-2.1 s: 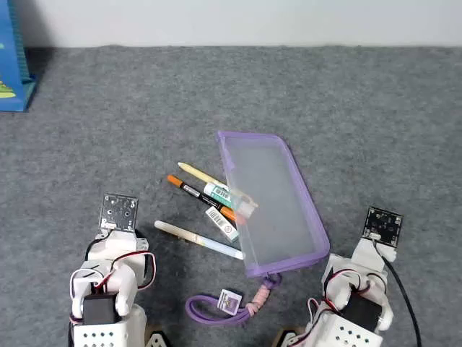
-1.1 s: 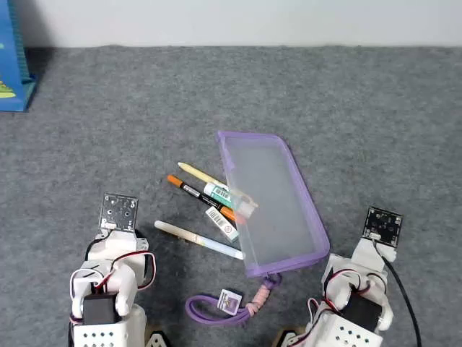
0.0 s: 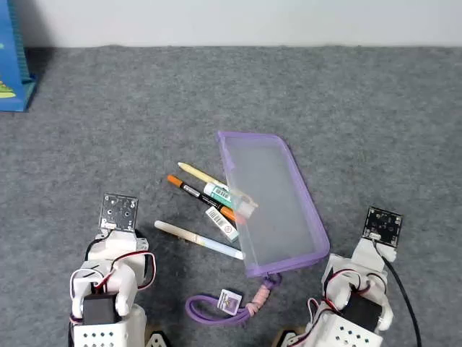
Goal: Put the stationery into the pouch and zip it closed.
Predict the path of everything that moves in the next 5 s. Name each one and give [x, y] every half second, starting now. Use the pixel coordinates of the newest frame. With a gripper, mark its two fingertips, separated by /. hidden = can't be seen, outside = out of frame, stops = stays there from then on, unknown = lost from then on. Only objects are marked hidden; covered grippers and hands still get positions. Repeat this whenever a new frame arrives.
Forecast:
purple mesh zipper pouch: [272, 203] [272, 203] [272, 203] [272, 203] [272, 203] [275, 199] [279, 191] [295, 181] stops
right gripper: [352, 263]/[359, 265] [351, 263]/[358, 265] [340, 259]/[347, 260] [323, 256]/[330, 256] [311, 250]/[318, 250] [294, 242]/[301, 241] [271, 236]/[279, 233] [277, 213]/[284, 210] [245, 234]/[258, 228] [240, 250]/[262, 239] [241, 260]/[265, 249]

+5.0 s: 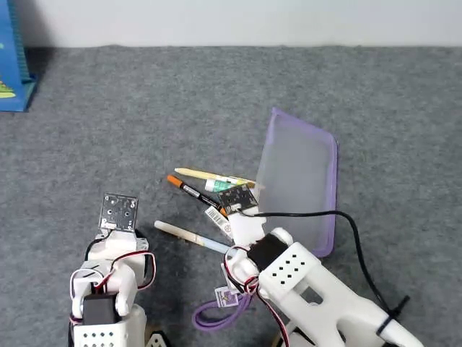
purple mesh zipper pouch: [295, 183] [295, 183] [297, 182] [302, 179] [308, 177] [311, 178] [314, 179] [307, 186] [299, 191] stops
left gripper: [123, 247]/[129, 248] [123, 247]/[129, 248] [124, 246]/[131, 247] [128, 243]/[135, 244] [131, 241]/[139, 242] [167, 231]/[184, 237] [210, 219]/[239, 232] [236, 218]/[267, 236] [242, 223]/[270, 241] [240, 224]/[266, 242] [239, 223]/[265, 241]
right gripper: [241, 260]/[265, 249] [244, 264]/[258, 257] [251, 261]/[260, 256] [265, 246]/[274, 243] [279, 231]/[288, 229] [285, 229]/[295, 228] [289, 231]/[300, 230] [280, 238]/[293, 234] [268, 248]/[282, 242] [263, 252]/[279, 245] [263, 251]/[279, 244]

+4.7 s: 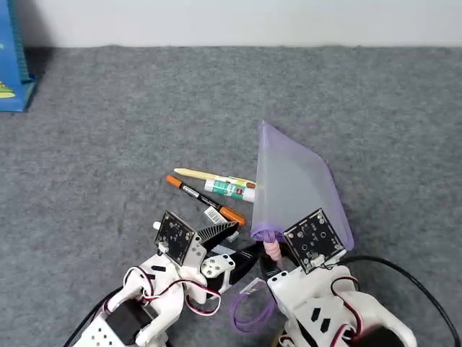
purple mesh zipper pouch: [297, 189] [297, 190] [298, 191] [298, 192] [290, 189] [289, 189] [288, 189] [284, 185] [286, 185] [284, 192] [282, 192]
left gripper: [239, 223]/[264, 241] [239, 223]/[265, 241] [238, 224]/[265, 242] [238, 225]/[266, 242] [231, 212]/[254, 224] [234, 217]/[244, 223] [230, 213]/[235, 217] [223, 206]/[228, 209] [222, 206]/[227, 209] [230, 216]/[268, 237] [212, 202]/[250, 220]
right gripper: [263, 252]/[279, 244] [263, 251]/[279, 244] [263, 251]/[279, 243] [263, 251]/[279, 243] [260, 253]/[275, 246] [260, 252]/[275, 245] [283, 244]/[295, 239] [326, 235]/[335, 233] [339, 241]/[349, 239] [311, 243]/[325, 237] [313, 246]/[327, 240]

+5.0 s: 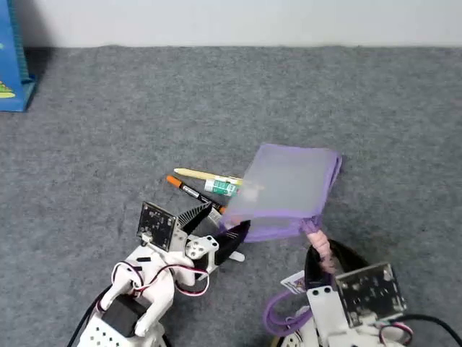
purple mesh zipper pouch: [282, 192] [282, 196] [284, 201] [262, 196] [209, 165] [173, 172] [145, 190] [122, 201] [123, 205] stops
left gripper: [212, 202]/[250, 220] [212, 202]/[238, 219] [212, 203]/[234, 222] [200, 194]/[211, 206] [147, 175]/[153, 186] [113, 179]/[121, 187] [91, 189]/[99, 193] [75, 200]/[81, 201] [76, 208]/[82, 208] stops
right gripper: [313, 246]/[327, 240] [314, 246]/[328, 240] [315, 248]/[330, 241] [321, 249]/[368, 238] [322, 247]/[378, 234] [312, 226]/[362, 214] [295, 203]/[338, 190] [258, 195]/[291, 177] [233, 200]/[258, 181] [230, 207]/[246, 191] [243, 208]/[254, 196]

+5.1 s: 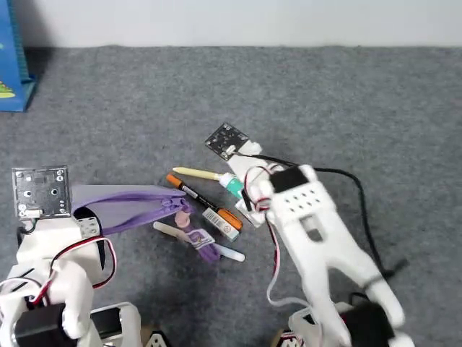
purple mesh zipper pouch: [123, 206] [130, 205] [135, 184] [135, 176] [136, 172] [136, 170] [136, 170] stops
green and white glue stick: [242, 193] [244, 194] [207, 166] [162, 148] [128, 136] [123, 136] [122, 139] [125, 143] [124, 150] [126, 173] [123, 171]
left gripper: [74, 208]/[82, 208] [79, 205]/[88, 206] [79, 185]/[86, 185] [78, 172]/[85, 172] [78, 163]/[85, 163] stops
right gripper: [246, 207]/[258, 195] [248, 211]/[263, 199] [200, 185]/[221, 173] [154, 166]/[174, 152] [120, 153]/[139, 137] [121, 152]/[146, 131] [123, 154]/[145, 135] [127, 160]/[141, 147] [129, 167]/[152, 146] [158, 170]/[165, 164] [236, 170]/[253, 162]

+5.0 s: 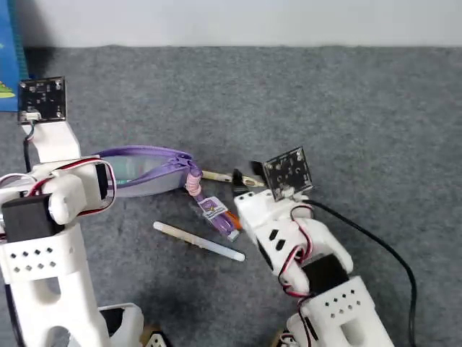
purple mesh zipper pouch: [139, 171] [125, 173] stops
green and white glue stick: [123, 171] [110, 171] stops
white eraser with barcode: [221, 224] [221, 224] hidden hidden [233, 232] [244, 234] [242, 237] [238, 232] hidden hidden hidden
left gripper: [80, 162]/[87, 162] [66, 166]/[74, 166] [66, 167]/[74, 166] [67, 167]/[74, 167] stops
right gripper: [236, 170]/[253, 162] [226, 208]/[250, 193] [206, 223]/[229, 205] [214, 226]/[234, 211] [224, 228]/[241, 216] [235, 230]/[248, 221] [232, 231]/[245, 223] [229, 220]/[240, 211] [227, 228]/[238, 218] [224, 244]/[237, 234] [230, 236]/[242, 226]

